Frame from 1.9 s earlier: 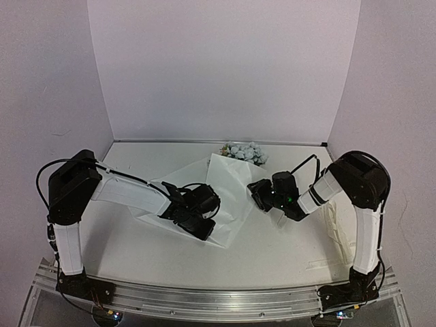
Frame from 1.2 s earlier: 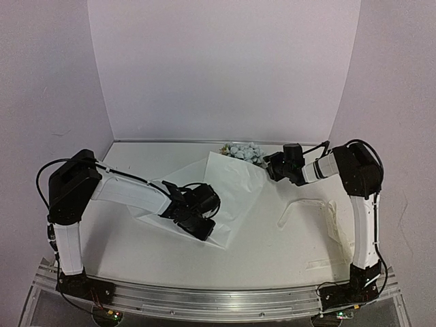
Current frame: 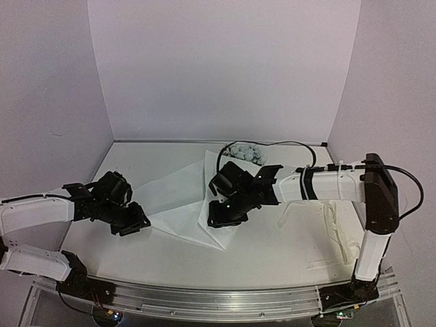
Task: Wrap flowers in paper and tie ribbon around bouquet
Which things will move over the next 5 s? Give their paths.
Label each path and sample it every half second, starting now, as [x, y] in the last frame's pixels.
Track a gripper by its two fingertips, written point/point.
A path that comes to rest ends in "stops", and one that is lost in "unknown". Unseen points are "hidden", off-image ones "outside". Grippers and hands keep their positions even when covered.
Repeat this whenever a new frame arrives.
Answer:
white wrapping paper: [204, 197] [203, 197] [202, 198] [202, 198] [200, 198] [200, 198] [200, 198] [202, 196] [207, 193] [210, 190] [211, 195]
left gripper: [151, 224]/[140, 230] [162, 222]/[154, 230] [183, 224]/[178, 232] [171, 222]/[164, 231] [148, 219]/[143, 228] [146, 221]/[139, 231] [146, 225]/[143, 229] [150, 214]/[150, 216] [162, 202]/[162, 205] [169, 198]/[169, 200] [171, 205]/[171, 209]
right gripper: [208, 224]/[217, 227] [208, 237]/[215, 238] [208, 242]/[214, 243] [208, 242]/[214, 243] [208, 242]/[214, 243] [208, 242]/[214, 243] [207, 242]/[213, 243] [203, 243]/[209, 244] [198, 243]/[204, 243] stops

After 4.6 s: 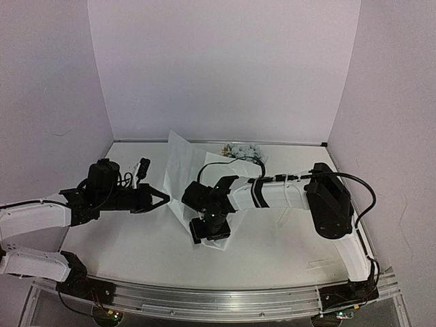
white wrapping paper: [211, 190] [211, 196] [204, 197] [199, 198] [199, 198] [200, 197] [201, 192] [205, 189] [211, 189] [216, 189] [218, 189]
left gripper: [170, 198]/[170, 200] [171, 207]/[171, 210] [166, 218]/[160, 226] [161, 227]/[150, 238] [160, 227]/[154, 235] [159, 223]/[157, 227] [161, 216]/[161, 219] [169, 213]/[169, 216] [180, 212]/[180, 215] [191, 211]/[191, 214] [195, 211]/[194, 213]
right gripper: [196, 243]/[201, 243] [196, 244]/[201, 244] [196, 245]/[201, 244] [195, 245]/[202, 244] [195, 245]/[201, 244] [194, 242]/[201, 241] [191, 239]/[198, 239] [194, 237]/[201, 238] [202, 235]/[211, 237] [210, 232]/[221, 237] [216, 215]/[226, 220]

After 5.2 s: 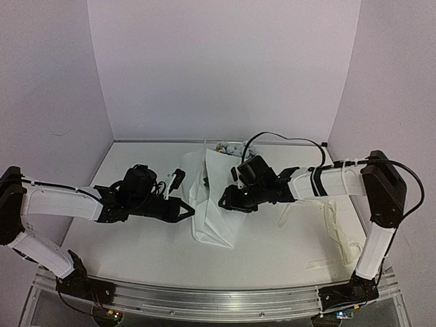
white wrapping paper: [218, 189] [223, 193] [229, 194] stops
left gripper: [195, 211]/[194, 213] [216, 219]/[215, 222] [230, 225]/[229, 228] [230, 222]/[229, 225] [226, 217]/[225, 220] [223, 212]/[221, 214] [216, 230]/[215, 233] [213, 235]/[212, 238] [212, 233]/[210, 236] [212, 232]/[210, 234] [214, 216]/[212, 218]
right gripper: [219, 204]/[228, 209] [227, 222]/[235, 226] [248, 216]/[257, 223] [251, 209]/[262, 216] [248, 203]/[261, 210] [245, 197]/[260, 203] [245, 196]/[260, 202] [245, 197]/[260, 201] [246, 197]/[260, 201] [246, 198]/[260, 201] [243, 200]/[256, 204]

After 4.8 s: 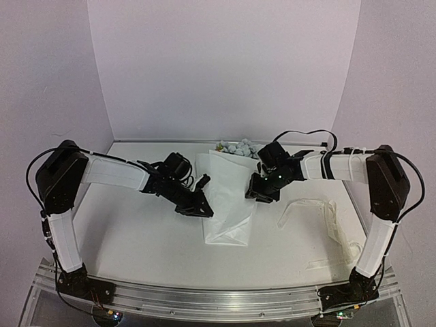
white wrapping paper: [228, 193] [228, 195] [228, 195] [229, 195] [230, 195] [231, 194] [234, 193] [237, 193] [240, 196] [244, 201] [243, 201]
bunch of artificial flowers: [234, 173] [234, 173] [234, 173] [235, 173] [235, 173] [237, 172] [240, 172] [244, 172] [245, 174] [248, 178] [248, 178]
left gripper: [213, 214]/[212, 217] [214, 219]/[213, 222] [215, 220]/[213, 223] [215, 218]/[214, 221] [215, 231]/[211, 234] [215, 232]/[210, 237] [216, 231]/[212, 235] [218, 233]/[214, 236] [219, 246]/[215, 249] [227, 216]/[222, 220] [225, 210]/[220, 215]
right gripper: [245, 198]/[260, 202] [238, 204]/[250, 207] [230, 216]/[239, 219] [231, 229]/[240, 231] [232, 232]/[240, 234] [232, 231]/[240, 233] [233, 231]/[241, 233] [233, 231]/[242, 233] [240, 236]/[248, 237] [247, 242]/[254, 242] [248, 243]/[254, 243]

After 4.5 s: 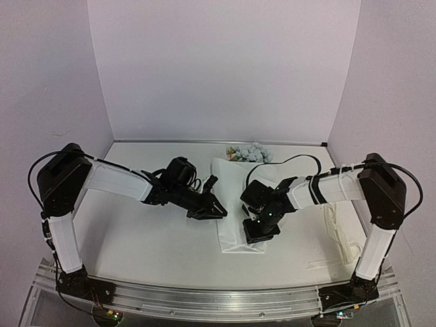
white wrapping paper: [244, 201] [243, 201] [243, 202] [243, 202] [243, 202] [243, 202] [243, 202] [243, 202] [242, 202] [241, 201] [235, 198]
left gripper: [228, 214]/[223, 218] [225, 210]/[220, 215] [222, 207]/[217, 211] [221, 203]/[216, 207] [230, 211]/[225, 215] [228, 200]/[223, 205] [218, 181]/[214, 187] [210, 162]/[205, 168] [201, 155]/[195, 161] [205, 188]/[199, 194] [202, 191]/[197, 197]
right gripper: [248, 243]/[254, 243] [248, 243]/[254, 243] [248, 243]/[254, 243] [248, 243]/[254, 243] [248, 243]/[254, 243] [248, 243]/[254, 243] [248, 243]/[254, 243] [248, 242]/[255, 241] [250, 222]/[271, 222] [258, 221]/[272, 225] [249, 219]/[258, 221]

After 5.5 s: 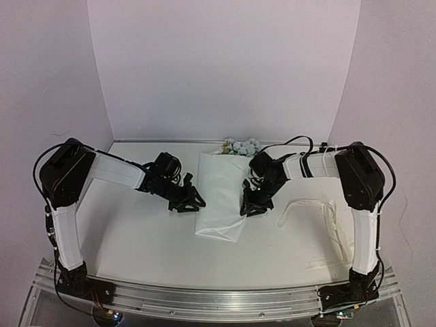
white wrapping paper: [225, 193] [231, 194] [236, 194] stops
bunch of artificial flowers: [234, 172] [240, 173] [245, 174] stops
cream printed ribbon: [332, 233] [332, 233] [332, 233] [332, 233] [332, 233] [332, 233] [333, 234] [330, 235] [318, 237] [303, 238] [296, 238]
left gripper: [206, 205]/[199, 210] [216, 211]/[209, 216] [225, 216]/[218, 220] [223, 200]/[215, 205] [219, 189]/[211, 194] [215, 185]/[207, 189] [220, 185]/[212, 189] [237, 197]/[232, 200] [239, 211]/[231, 204] [232, 213]/[220, 200] [224, 204]/[222, 205]
right gripper: [240, 215]/[247, 216] [246, 217]/[252, 218] [251, 218]/[258, 219] [261, 204]/[280, 207] [285, 206]/[303, 211] [292, 203]/[304, 208] [299, 206]/[304, 208] [295, 209]/[297, 210] [263, 205]/[266, 207] [229, 202]/[233, 206] [221, 195]/[228, 204]

